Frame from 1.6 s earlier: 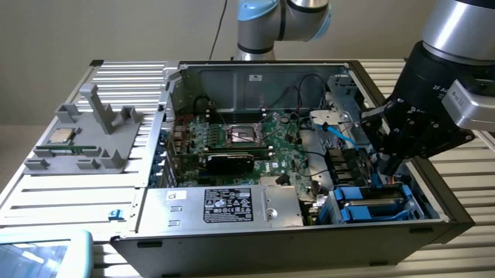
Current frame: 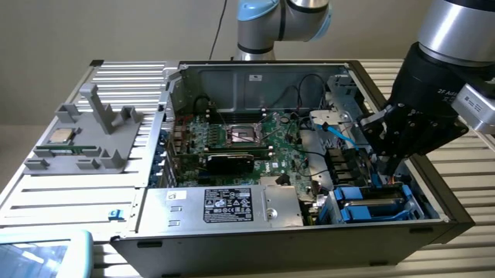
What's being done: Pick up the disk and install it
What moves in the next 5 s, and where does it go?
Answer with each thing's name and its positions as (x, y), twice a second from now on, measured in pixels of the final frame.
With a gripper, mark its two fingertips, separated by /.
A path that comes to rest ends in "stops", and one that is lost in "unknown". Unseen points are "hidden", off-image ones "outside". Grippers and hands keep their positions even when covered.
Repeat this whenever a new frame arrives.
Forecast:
gripper: (385, 168)/(386, 168) (384, 171)/(384, 171) (383, 176)/(383, 176) (381, 181)/(382, 181) (380, 183)/(381, 183) (379, 185)/(380, 185) (378, 185)/(379, 185) (386, 178)/(386, 178) (396, 177)/(396, 177) (393, 179)/(393, 179) (390, 181)/(391, 180)

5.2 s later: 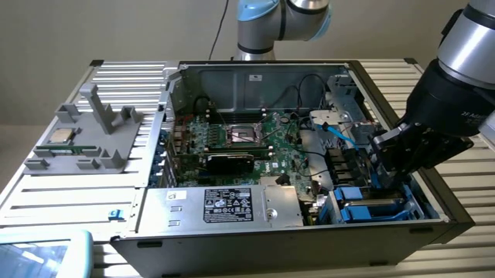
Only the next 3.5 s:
gripper: (390, 181)/(390, 181) (389, 181)/(389, 181) (388, 182)/(388, 182) (387, 182)/(388, 182) (394, 174)/(394, 174) (399, 163)/(399, 163) (398, 153)/(398, 153) (396, 151)/(397, 151)

